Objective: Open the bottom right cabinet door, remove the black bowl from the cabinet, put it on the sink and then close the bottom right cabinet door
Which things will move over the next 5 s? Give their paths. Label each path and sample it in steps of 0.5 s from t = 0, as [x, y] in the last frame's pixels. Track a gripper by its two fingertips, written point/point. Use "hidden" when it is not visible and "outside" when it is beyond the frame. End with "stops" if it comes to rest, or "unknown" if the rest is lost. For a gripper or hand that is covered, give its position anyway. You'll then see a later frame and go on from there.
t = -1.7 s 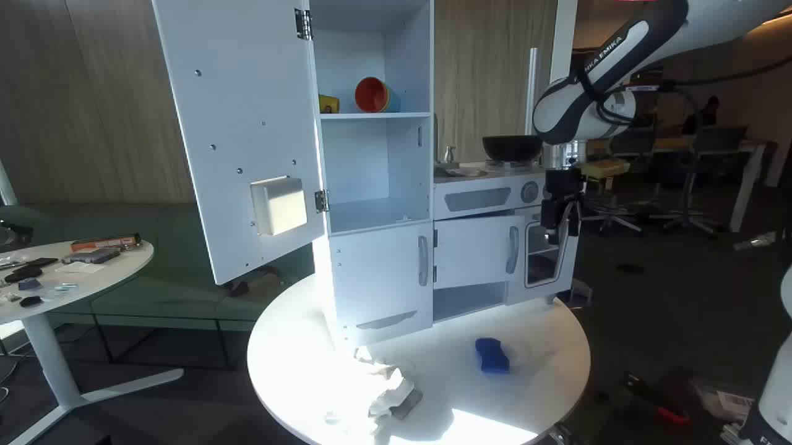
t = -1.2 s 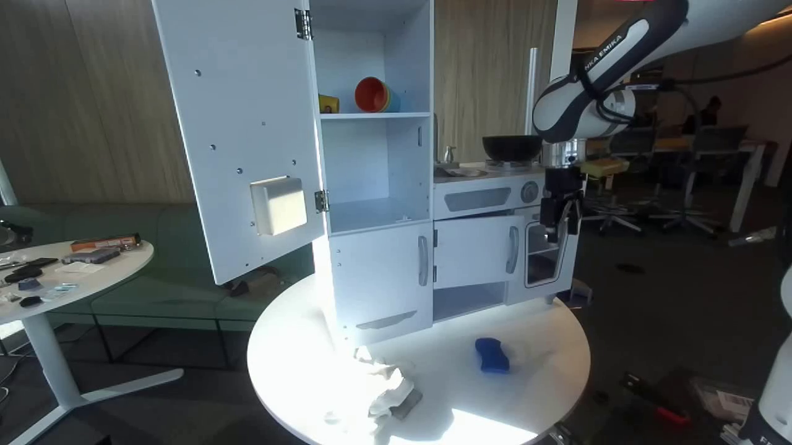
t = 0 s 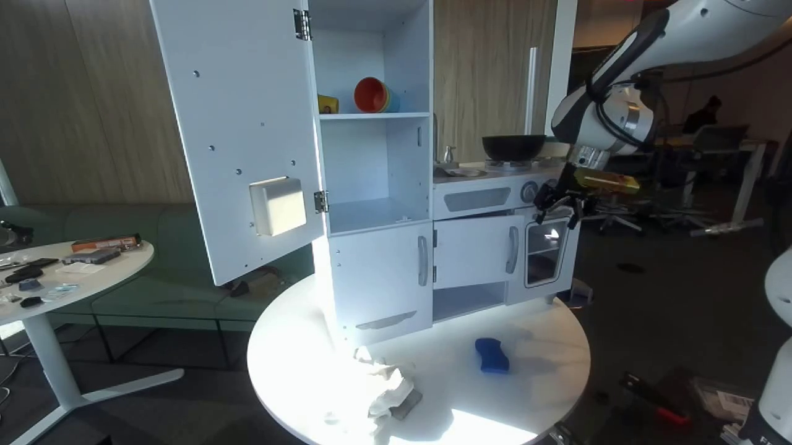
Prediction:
white cabinet door with window: [544, 255] [544, 255] [544, 255] [544, 255] [544, 255] [544, 255] [546, 255] [564, 258] [601, 261] [625, 257] [631, 256]
gripper: [570, 228]/[540, 224] [581, 232]/[548, 225] [597, 230]/[564, 215] [583, 224]/[553, 205] [579, 232]/[555, 211] [577, 236]/[555, 213] [579, 237]/[556, 215] [607, 237]/[580, 216] [636, 208]/[606, 186] [615, 202]/[583, 183] [565, 214]/[536, 197]

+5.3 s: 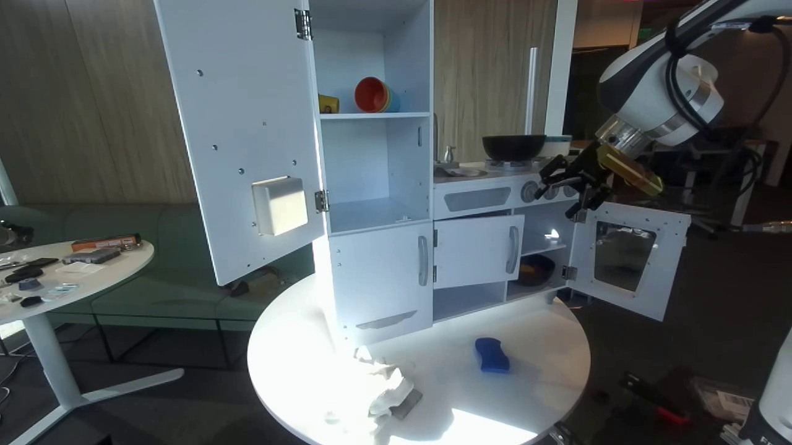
gripper: [566, 216]/[537, 199] [564, 231]/[537, 210] [541, 259]/[515, 237] [534, 287]/[508, 266] [562, 304]/[535, 283] [570, 298]/[545, 275] [562, 293]/[539, 271] [557, 297]/[537, 274] [551, 295]/[537, 276] [546, 286]/[543, 281] [553, 291]/[552, 289]

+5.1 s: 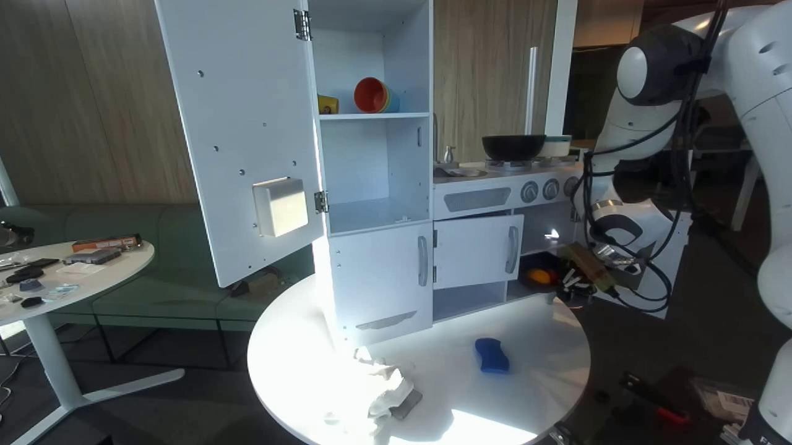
black bowl with toy fruit: [541, 272] [565, 286] [589, 310] [601, 294] [593, 254] [595, 230] [603, 226] [596, 184] [577, 145] [540, 109] [511, 92]
gripper: [558, 293]/[557, 292] [590, 303]/[589, 302] [623, 323]/[621, 322] [636, 305]/[634, 304] [625, 268]/[623, 267] [627, 245]/[626, 244] [639, 235]/[637, 234] [635, 196]/[633, 196] [622, 144]/[620, 144] [596, 78]/[594, 77] [533, 116]/[531, 115]

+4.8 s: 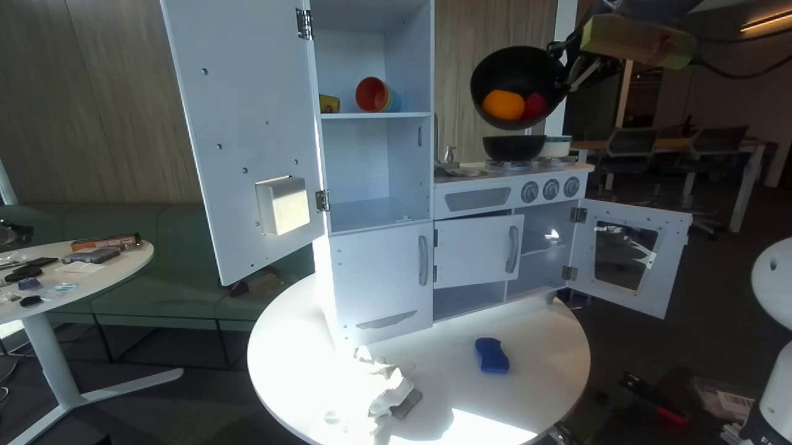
black bowl with toy fruit: [519, 88] [500, 100] [481, 111] [463, 123] [463, 136] [464, 148] [464, 157] stops
gripper: [559, 96]/[557, 96] [512, 114]/[510, 113] [506, 107]/[504, 107] [492, 125]/[491, 125] [489, 152]/[488, 152] [487, 157]/[471, 156] [506, 139]/[468, 136] [544, 137]/[501, 131] [569, 142]/[525, 137] [577, 129]/[531, 123] [612, 109]/[569, 105]

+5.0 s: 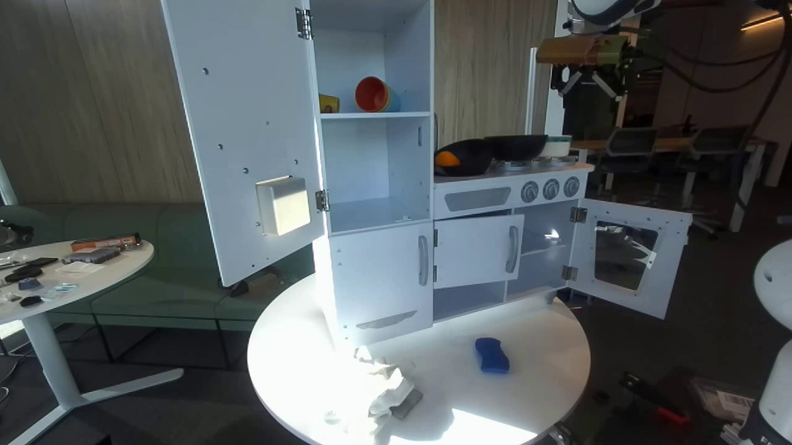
white cabinet door with window: [631, 257] [631, 257] [631, 257] [631, 257] [631, 257] [631, 257] [628, 258] [618, 260] [605, 262] [582, 261] [556, 257]
gripper: [612, 109]/[569, 105] [647, 120]/[609, 114] [667, 141]/[633, 132] [667, 159]/[634, 148] [687, 183]/[653, 171] [679, 207]/[647, 194] [661, 219]/[630, 206] [651, 215]/[620, 200] [645, 215]/[614, 199] [634, 227]/[601, 213] [611, 229]/[576, 216]

